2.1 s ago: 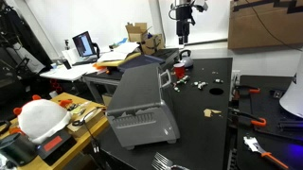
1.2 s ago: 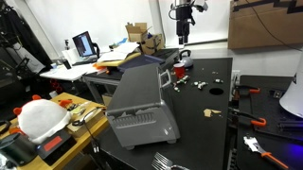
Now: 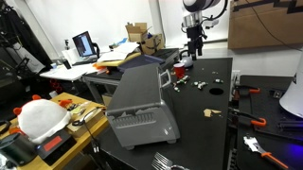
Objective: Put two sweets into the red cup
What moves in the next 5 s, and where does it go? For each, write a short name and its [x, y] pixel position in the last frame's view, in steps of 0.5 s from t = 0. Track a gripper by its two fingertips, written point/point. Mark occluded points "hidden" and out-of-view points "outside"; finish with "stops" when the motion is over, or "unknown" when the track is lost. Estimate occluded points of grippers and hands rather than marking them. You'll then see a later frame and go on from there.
gripper: [200, 56]/[195, 60] [204, 62]/[199, 68] [209, 70]/[203, 77] [206, 75]/[203, 81] [208, 78]/[205, 84] [203, 80]/[198, 86] [202, 79]/[193, 85] [202, 80]/[192, 86] [202, 81]/[192, 87] [200, 79]/[189, 84] [205, 79]/[193, 83]

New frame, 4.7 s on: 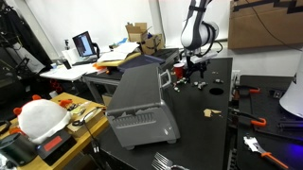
gripper: [201, 78]/[190, 83] [208, 80]/[196, 85] [213, 82]/[201, 87] [211, 82]/[199, 87] [209, 84]/[197, 89] [204, 85]/[194, 89] [201, 86]/[198, 87] [201, 84]/[201, 84] [204, 80]/[200, 82] [209, 79]/[200, 84] [210, 80]/[201, 86]

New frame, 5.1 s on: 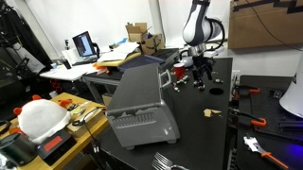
green and white wrapped sweet: [202, 87] [202, 87] [202, 87] [202, 85] [199, 81] [194, 73] [187, 61] [181, 61] [177, 60] stops
gripper: [210, 80]/[202, 86] [207, 82]/[201, 88] [205, 85]/[200, 91] [203, 87]/[201, 90] [200, 86]/[199, 87] [194, 72]/[192, 73] [188, 63]/[187, 64] [181, 60]/[180, 61] [180, 60]/[179, 61] [178, 61]/[177, 62] [178, 60]/[175, 62]

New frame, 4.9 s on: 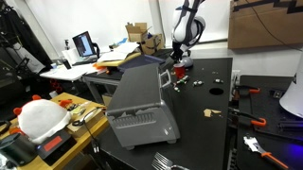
gripper: [177, 61]/[175, 62] [180, 56]/[173, 60] [186, 54]/[178, 60] [193, 57]/[185, 63] [201, 63]/[195, 70] [206, 68]/[204, 75] [207, 73]/[208, 80] [205, 74]/[207, 80] [202, 76]/[205, 82] [201, 77]/[204, 83] [198, 77]/[201, 83]

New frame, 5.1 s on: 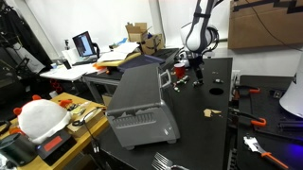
green and white wrapped sweet: [200, 83] [200, 83] [200, 83] [200, 82] [200, 81] [197, 74] [194, 71] [191, 69] [186, 66] [181, 62] [178, 60]
gripper: [198, 77]/[201, 83] [197, 80]/[199, 85] [197, 80]/[199, 85] [197, 82]/[198, 83] [199, 81]/[199, 82] [195, 75]/[196, 76] [193, 72]/[193, 73] [190, 70]/[190, 71] [187, 68]/[187, 69] [180, 61]/[180, 62] [179, 60]/[178, 61]

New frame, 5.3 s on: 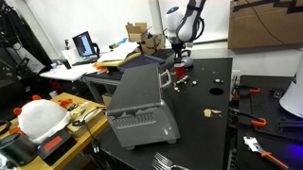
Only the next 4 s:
gripper: [179, 62]/[179, 63] [178, 61]/[177, 66] [176, 56]/[174, 63] [180, 54]/[176, 61] [183, 51]/[179, 57] [184, 45]/[179, 50] [186, 41]/[180, 46] [185, 38]/[179, 42] [183, 38]/[177, 42]

